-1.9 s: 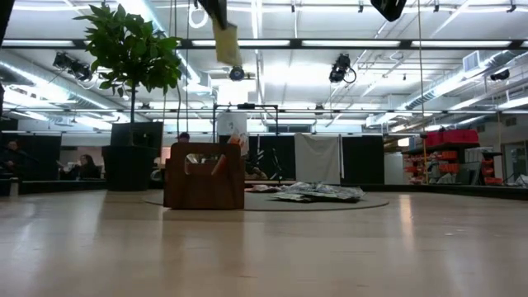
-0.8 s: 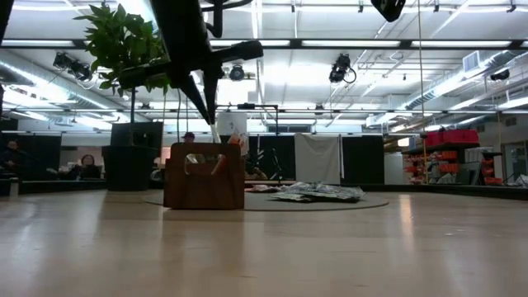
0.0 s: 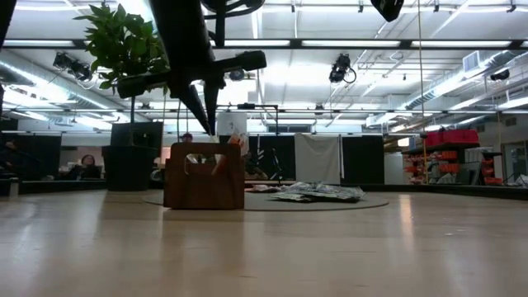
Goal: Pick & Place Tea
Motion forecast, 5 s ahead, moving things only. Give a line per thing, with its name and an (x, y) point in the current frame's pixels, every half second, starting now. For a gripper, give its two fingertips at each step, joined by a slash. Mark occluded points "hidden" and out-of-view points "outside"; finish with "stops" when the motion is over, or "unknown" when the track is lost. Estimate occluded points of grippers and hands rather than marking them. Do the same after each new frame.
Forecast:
yellow tea packet: (214, 155) (211, 166) stops
silver tea packet: (300, 188) (300, 188) (300, 188) (300, 188) (300, 188) (300, 188) (300, 188) (299, 188) (298, 189) (295, 184) (299, 140)
robot's left gripper: (212, 135)/(213, 134) (203, 138)/(220, 135) (205, 78)/(226, 68) (213, 46)/(231, 31) (213, 46)/(231, 32) (215, 45)/(233, 31) stops
robot's right gripper: outside outside (347, 2)/(342, 17) (319, 108)/(323, 119) (304, 160)/(316, 168) (306, 178)/(319, 185) (306, 159)/(319, 167) (307, 171)/(323, 180) (307, 179)/(319, 186) (313, 182)/(313, 182) (310, 140)/(310, 140)

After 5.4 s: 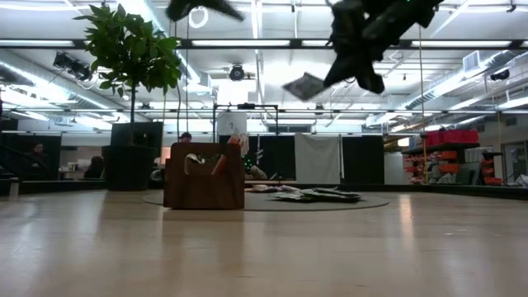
silver tea packet: (306, 87) (318, 68) (314, 50) (305, 33) (303, 23) (301, 13) (302, 9) (292, 29) (251, 78) (228, 123) (224, 147)
robot's left gripper: (245, 20)/(260, 1) outside (281, 26)/(293, 5) (295, 25)/(305, 1) (290, 32)/outside (295, 33)/outside (298, 19)/outside (298, 19)/(299, 16) (222, 83)/(224, 82) (225, 115)/(227, 115) (219, 134)/(221, 134)
robot's right gripper: (325, 81)/(325, 81) (341, 66)/(341, 66) (337, 50)/(337, 50) (331, 34)/(331, 34) (333, 25)/(333, 25) (328, 14)/(328, 14) (329, 16)/(329, 16) (332, 4)/(331, 14) (327, 4)/(326, 26) (321, 10)/(321, 28) (320, 9)/(321, 28)

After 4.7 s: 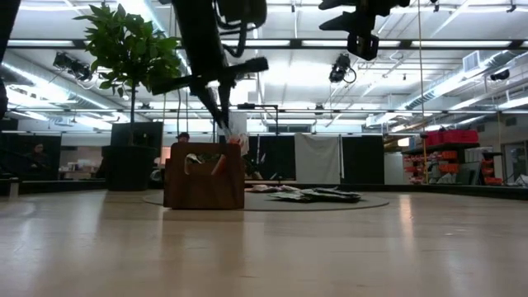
silver tea packet: (229, 139) (221, 153) (217, 160) (215, 163) stops
robot's left gripper: (225, 128)/(226, 127) (216, 134)/(218, 134) (215, 146)/(217, 146) (206, 151)/(214, 151) (197, 151)/(216, 151) (197, 152)/(216, 151) (192, 144)/(211, 145) (197, 130)/(215, 130) (198, 126)/(217, 125) (219, 63)/(237, 52) (221, 49)/(240, 35)
robot's right gripper: (320, 9)/(321, 28) (320, 9)/(321, 28) (320, 9)/(321, 28) (321, 10)/(321, 28) (321, 10)/(322, 29) (321, 10)/(322, 29) (323, 12)/(323, 31) (325, 18)/(326, 36) (344, 47)/(345, 62) (356, 130)/(350, 140) (361, 199)/(348, 193)

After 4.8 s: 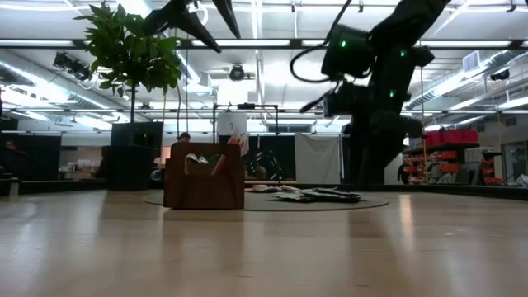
dark tea packet: (337, 193) (337, 189) (337, 184) (335, 133) (328, 61) (318, 18) (318, 12) (323, 10) (319, 14) (314, 17) (313, 19)
robot's left gripper: (222, 52)/(240, 39) (222, 47)/(240, 32) (222, 47)/(240, 32) (222, 47)/(240, 32) (249, 44)/(265, 28) (268, 39)/(281, 20) (289, 42)/(301, 22) (298, 25)/(309, 4) (305, 22)/(315, 0) (301, 40)/(313, 20) (304, 43)/(316, 23)
robot's right gripper: (362, 187)/(350, 181) (358, 203)/(347, 200) (356, 200)/(356, 200) (357, 151)/(357, 151) (335, 65)/(335, 65) (329, 33)/(329, 33) (327, 29)/(327, 29) (331, 26)/(331, 26) (324, 40)/(324, 40) (318, 34)/(318, 34) (318, 33)/(318, 33)

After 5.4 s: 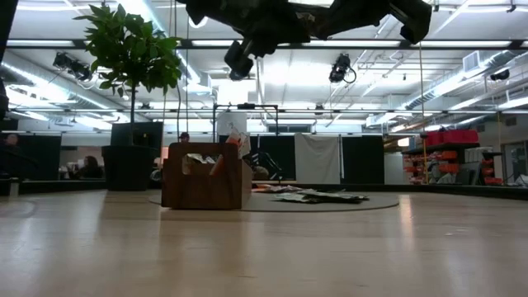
dark tea packet: (314, 21) (314, 24) (282, 23) (250, 23) (231, 22) hidden hidden hidden hidden hidden hidden
robot's left gripper: (310, 40)/(313, 34) (312, 41)/(312, 41) (297, 23)/(297, 22) (249, 17)/(249, 17) (223, 5)/(223, 5) outside outside outside outside outside outside
robot's right gripper: (319, 35)/(319, 35) (322, 39)/(317, 33) (328, 19)/(317, 5) (321, 5)/(324, 5) outside outside outside outside outside outside outside

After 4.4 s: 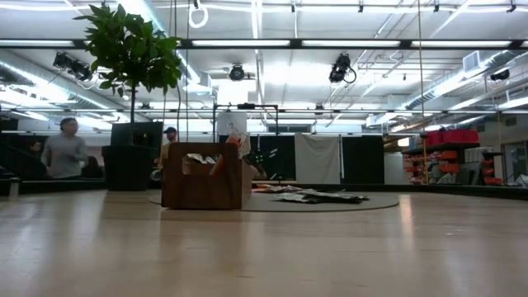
robot's left gripper: outside outside outside outside outside outside outside outside outside outside (270, 30)/(270, 30)

